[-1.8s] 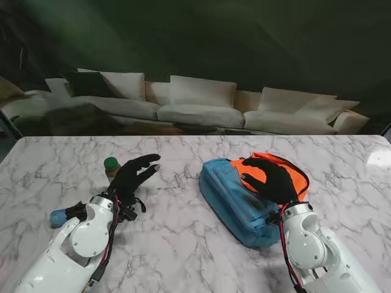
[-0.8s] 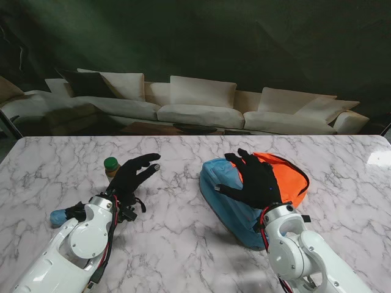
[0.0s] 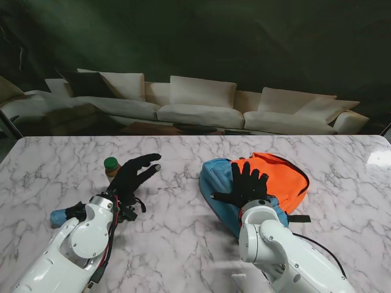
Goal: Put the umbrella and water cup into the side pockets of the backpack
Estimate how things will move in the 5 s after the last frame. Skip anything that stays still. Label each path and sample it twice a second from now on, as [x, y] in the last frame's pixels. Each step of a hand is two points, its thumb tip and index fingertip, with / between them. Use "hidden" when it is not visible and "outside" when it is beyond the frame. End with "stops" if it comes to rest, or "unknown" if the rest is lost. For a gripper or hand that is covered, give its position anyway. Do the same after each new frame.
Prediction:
orange and blue backpack: [252, 197] [252, 196] [240, 193] [213, 202] [206, 206] [206, 208] [206, 208] [206, 208] [206, 208] [205, 208] [200, 208]
right hand: [211, 195]/[234, 164] [223, 198]/[231, 172] [223, 199]/[221, 179] [207, 210]/[199, 197] [201, 220]/[194, 202] [199, 209]/[194, 188] [200, 180]/[200, 160] [210, 172]/[215, 149] [213, 176]/[224, 152] [211, 174]/[220, 156] [213, 173]/[214, 159]

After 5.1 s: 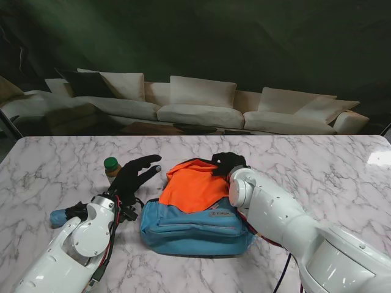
orange and blue backpack: [198, 209] [196, 209] [199, 204] [202, 200] [204, 200] [204, 200] [204, 200] [203, 201] [202, 201] [204, 197] [205, 196]
left hand: [160, 168]/[161, 158] [160, 168]/[161, 158] [159, 168]/[160, 157] [159, 167]/[160, 156] [161, 175]/[160, 149] [166, 175]/[166, 136] [182, 173]/[184, 131] [192, 170]/[191, 131] [194, 164]/[194, 139] [193, 160]/[198, 141] [188, 166]/[200, 146]
right hand: [213, 173]/[213, 159] [214, 168]/[213, 154] [219, 164]/[217, 152] [225, 161]/[220, 149] [227, 162]/[222, 149] [229, 162]/[224, 149] [228, 161]/[223, 149] [223, 163]/[219, 150] [217, 169]/[215, 150] [214, 172]/[220, 131] [217, 182]/[221, 147]

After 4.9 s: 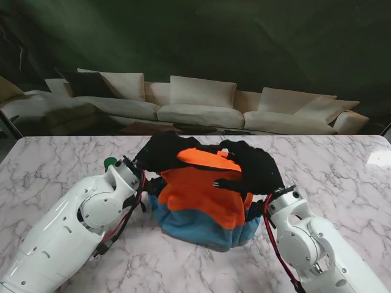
left hand: [188, 165]/[200, 145] [188, 170]/[199, 150] [174, 175]/[184, 148] [154, 196]/[157, 179] [159, 207]/[157, 190] [168, 209]/[164, 191] [159, 201]/[161, 179] [146, 192]/[157, 164] [118, 164]/[127, 134] [100, 169]/[101, 140] [106, 187]/[102, 157]
right hand: [214, 184]/[220, 145] [225, 175]/[224, 152] [226, 175]/[225, 154] [227, 175]/[225, 154] [225, 175]/[223, 153] [223, 175]/[221, 153] [222, 175]/[220, 153] [221, 175]/[220, 153] [219, 176]/[218, 154] [216, 176]/[215, 154] [215, 176]/[214, 155]

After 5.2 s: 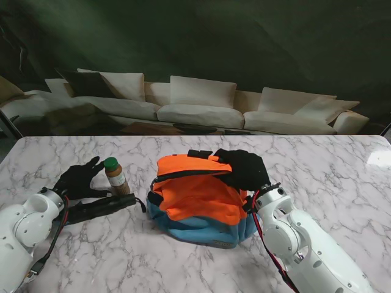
green-capped bottle: [117, 178] [117, 178] [119, 176] [126, 168] [124, 160] [117, 167] [129, 176] [147, 167] [155, 167] [161, 171] [164, 176]
left hand: [111, 194]/[104, 164] [117, 196]/[111, 168] [126, 192]/[119, 167] [133, 179]/[126, 162] [133, 173]/[125, 155] [126, 183]/[117, 161] [137, 192]/[129, 170] [154, 183]/[146, 161] [161, 185]/[153, 161] [165, 190]/[158, 165] [169, 195]/[160, 169]
right hand: [215, 176]/[214, 155] [216, 176]/[214, 155] [217, 177]/[216, 156] [216, 177]/[216, 156] [217, 177]/[216, 156] [222, 173]/[222, 152] [224, 171]/[225, 150] [226, 172]/[227, 151] [225, 173]/[225, 151] [223, 174]/[223, 152] [221, 174]/[222, 152]

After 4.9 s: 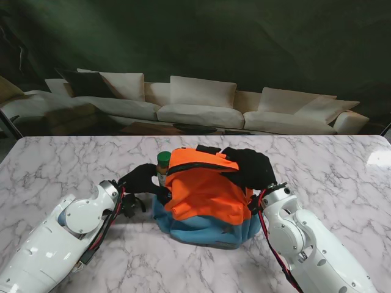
green-capped bottle: [165, 175] [161, 178] [161, 179] [163, 181] [163, 185] [162, 186] [163, 185] [163, 185] [162, 184] [162, 179] [162, 176]
left hand: [170, 195]/[161, 168] [164, 196]/[156, 174] [159, 186]/[159, 164] [159, 181]/[164, 162] [153, 193]/[157, 177] [138, 183]/[143, 162] [156, 170]/[165, 131] [185, 172]/[200, 126] [186, 169]/[198, 132] [184, 157]/[194, 136] [182, 154]/[192, 138]
right hand: [222, 174]/[222, 152] [220, 174]/[220, 152] [219, 174]/[219, 152] [217, 175]/[217, 152] [215, 175]/[215, 153] [215, 175]/[214, 153] [216, 171]/[216, 150] [215, 170]/[215, 149] [208, 175]/[212, 154] [217, 184]/[217, 157] [249, 181]/[245, 162]

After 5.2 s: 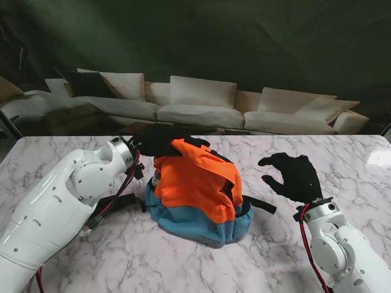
orange and blue backpack: [199, 193] [202, 194] [197, 199] [195, 201] [196, 201] [197, 201] [196, 201] [196, 202] [199, 202] [211, 194] [218, 186]
green-capped bottle: [162, 175] [169, 169] hidden hidden hidden [193, 173] hidden hidden hidden hidden hidden
left hand: [182, 154]/[192, 138] [188, 152]/[200, 140] [194, 154]/[210, 144] [190, 156]/[207, 146] [189, 156]/[206, 146] [195, 155]/[209, 144] [195, 156]/[208, 142] [185, 154]/[195, 135] [172, 147]/[178, 125] [176, 148]/[180, 125] [181, 161]/[177, 136]
right hand: [263, 178]/[259, 164] [237, 200]/[238, 180] [209, 221]/[210, 195] [236, 210]/[233, 194] [253, 188]/[241, 157] [223, 177]/[203, 143] [187, 174]/[191, 143] [196, 181]/[195, 154] [207, 182]/[205, 161] [223, 171]/[207, 147] [222, 165]/[209, 140]

